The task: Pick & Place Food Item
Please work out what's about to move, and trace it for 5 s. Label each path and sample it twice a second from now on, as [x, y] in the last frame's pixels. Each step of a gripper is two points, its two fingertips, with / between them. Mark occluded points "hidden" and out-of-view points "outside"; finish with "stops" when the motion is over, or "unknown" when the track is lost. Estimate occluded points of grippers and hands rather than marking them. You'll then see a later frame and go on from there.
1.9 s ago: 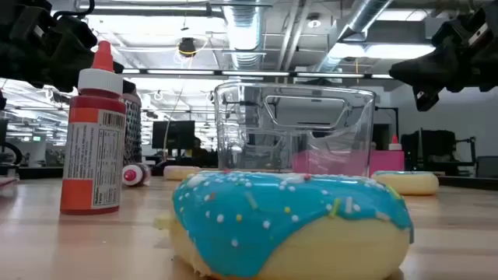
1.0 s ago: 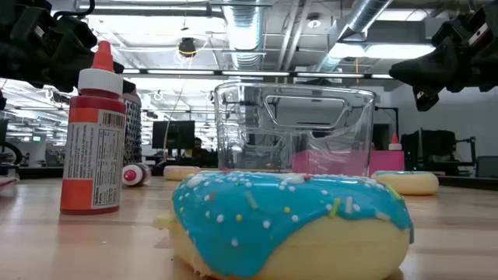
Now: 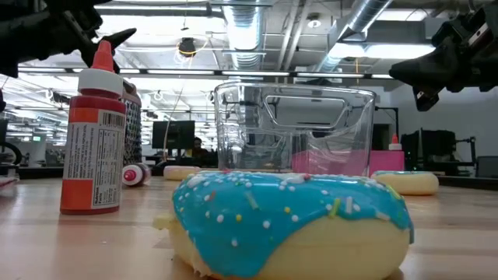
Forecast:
robot's left gripper: [136, 30]/outside [151, 71]/[148, 40] [164, 72]/[163, 44] [162, 47]/[158, 21] outside [155, 28]/[155, 8] [109, 48]/[101, 23] [110, 48]/[100, 23] [93, 42]/[72, 16] [89, 41]/[67, 14] [89, 41]/[68, 13]
robot's right gripper: [390, 73]/[389, 75] [388, 66]/[387, 67] [401, 5]/[400, 8] [396, 10]/[393, 18] [385, 17]/[385, 26] [424, 46]/[427, 61] [423, 64]/[415, 73] [417, 100]/[401, 109] [414, 152]/[398, 153] [410, 168]/[396, 166] [410, 168]/[396, 166]

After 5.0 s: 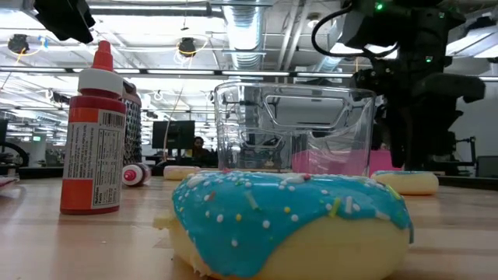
blue frosted donut: [405, 183] [405, 183] [407, 183] [395, 168] [440, 128] [496, 102] hidden hidden hidden hidden hidden
robot's left gripper: [89, 41]/[68, 13] [90, 39]/[69, 11] [90, 39]/[69, 11] [94, 36]/[74, 8] [103, 35]/[87, 10] [117, 28]/[101, 3] [117, 27]/[101, 2] [125, 26]/[112, 0] [127, 21]/outside [130, 15]/outside [133, 13]/outside
robot's right gripper: [410, 168]/[396, 166] [416, 178]/[402, 176] [419, 190]/[407, 187] [384, 168]/[381, 169] [436, 129]/[435, 131] outside outside outside outside outside outside

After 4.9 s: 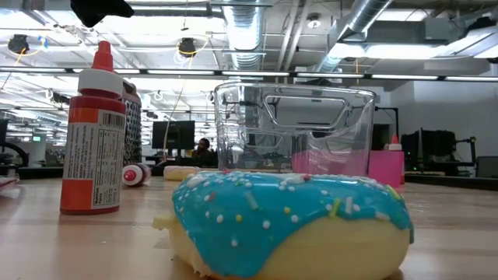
robot's left gripper: [133, 13]/outside [133, 13]/outside [133, 12]/outside outside outside outside outside outside outside outside outside
robot's right gripper: outside outside outside outside outside outside outside/[265, 3] [248, 96]/[310, 117] [320, 110]/[381, 127] [290, 145]/[352, 156] [295, 167]/[356, 173]

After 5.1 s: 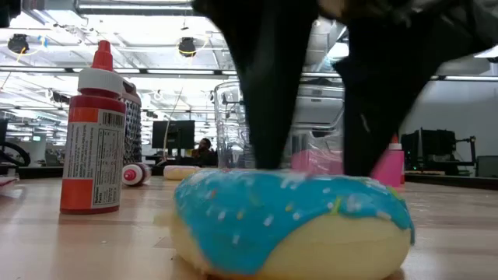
blue frosted donut: [293, 226] [294, 227] [294, 222] [295, 226] [297, 230] [301, 232] [302, 232] [301, 232] [286, 227] [273, 136] [342, 37]
robot's right gripper: [291, 178]/[353, 184] [303, 199]/[361, 199] [305, 199]/[354, 198] [307, 198]/[351, 197] [316, 198]/[352, 198] [322, 198]/[359, 199] [322, 198]/[358, 199] [323, 198]/[353, 198] [313, 192]/[342, 194] [305, 138]/[324, 140] [357, 42]/[371, 45]

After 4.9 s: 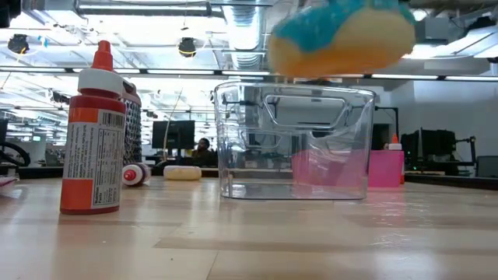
robot's right gripper: [353, 53]/[367, 56] [404, 25]/[415, 28] outside outside outside outside outside outside outside outside [381, 10]/[394, 29]

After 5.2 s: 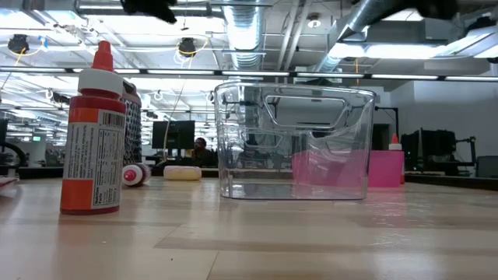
pink frosted donut: [183, 173] [183, 173] [183, 173] [183, 173] [183, 173] [183, 173] [183, 173] [184, 173] [191, 170] [225, 104] [254, 51]
robot's left gripper: [175, 25]/[176, 8] [177, 89]/[188, 78] [172, 134]/[187, 133] [161, 148]/[178, 148] [159, 157]/[174, 158] [162, 160]/[177, 161] [165, 171]/[180, 173] [166, 175]/[181, 177] [182, 174]/[189, 173] [218, 114]/[226, 107] [253, 53]/[262, 42]
robot's right gripper: [353, 9]/[364, 25] outside/[360, 2] outside outside outside outside outside outside outside outside outside/[331, 1]

